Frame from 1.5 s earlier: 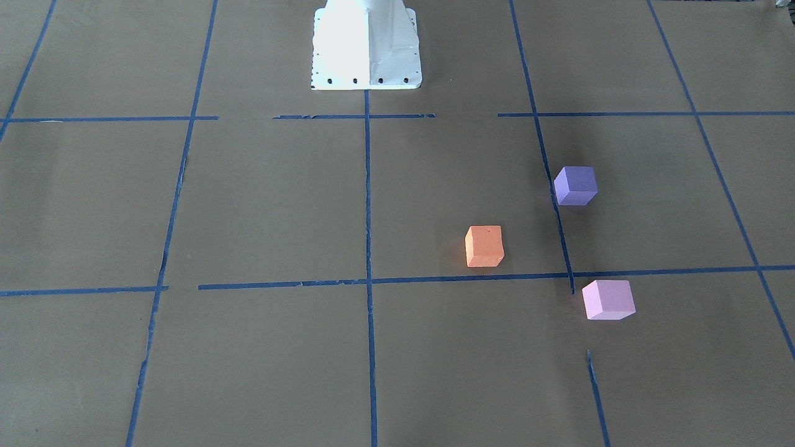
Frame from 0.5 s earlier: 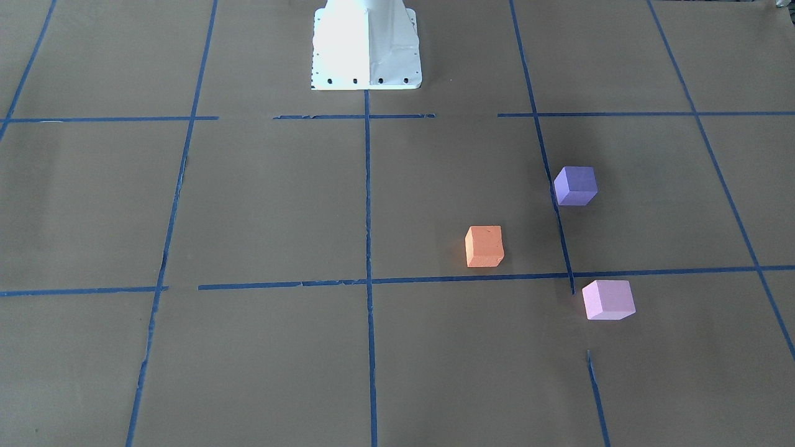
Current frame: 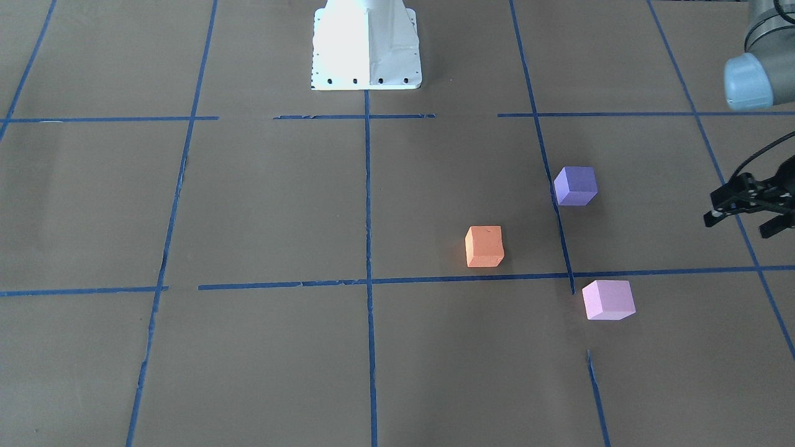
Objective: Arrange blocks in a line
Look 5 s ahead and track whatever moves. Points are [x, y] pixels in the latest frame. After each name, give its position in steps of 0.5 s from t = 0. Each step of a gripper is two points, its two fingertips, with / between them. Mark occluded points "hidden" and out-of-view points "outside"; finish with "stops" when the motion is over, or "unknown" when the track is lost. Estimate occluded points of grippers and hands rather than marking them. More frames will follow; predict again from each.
orange block: [484, 246] [484, 246] [484, 246] [484, 246] [484, 246] [484, 246] [484, 246] [484, 246] [483, 246] [500, 243] [544, 236]
robot's left gripper: [758, 235]/[706, 223] [607, 241]/[558, 227] [553, 241]/[506, 228] [530, 243]/[484, 234] [513, 240]/[469, 236] [505, 240]/[462, 237] [504, 246]/[461, 245] [501, 247]/[460, 247] [500, 250]/[463, 250] [496, 244]/[470, 243] [529, 236]/[502, 235]

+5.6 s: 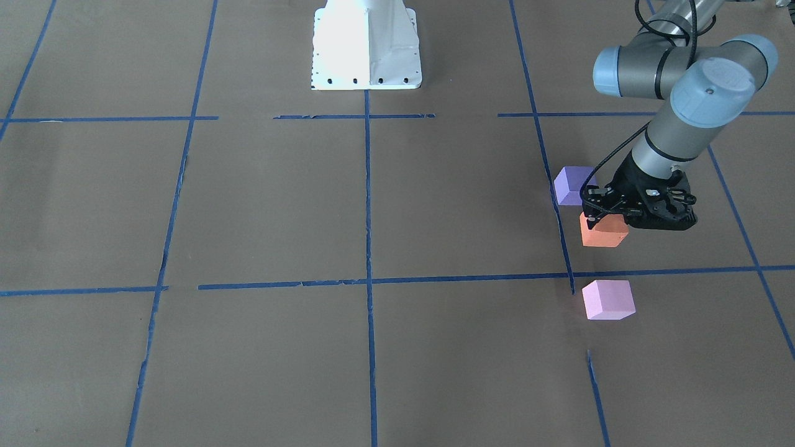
orange block: [602, 227] [600, 233] [598, 239] [597, 241] stops
robot's left gripper: [613, 229]/[587, 227] [612, 228]/[588, 227] [608, 242]/[585, 241] [605, 247]/[583, 247] [604, 247]/[583, 248] [604, 248]/[583, 249] [604, 249]/[583, 249] [603, 248]/[581, 248] [601, 247]/[579, 248] [611, 245]/[572, 246] [611, 243]/[571, 243]

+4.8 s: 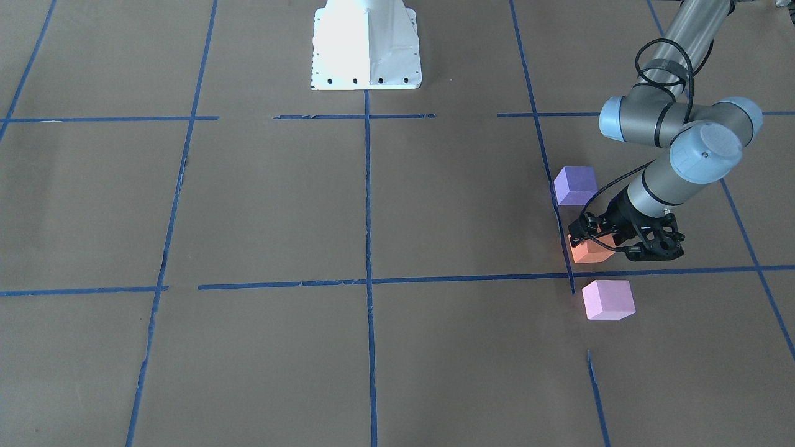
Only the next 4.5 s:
robot's left gripper: [611, 245]/[571, 245] [614, 239]/[573, 238] [640, 227]/[596, 227] [702, 227]/[654, 223] outside outside outside outside stops

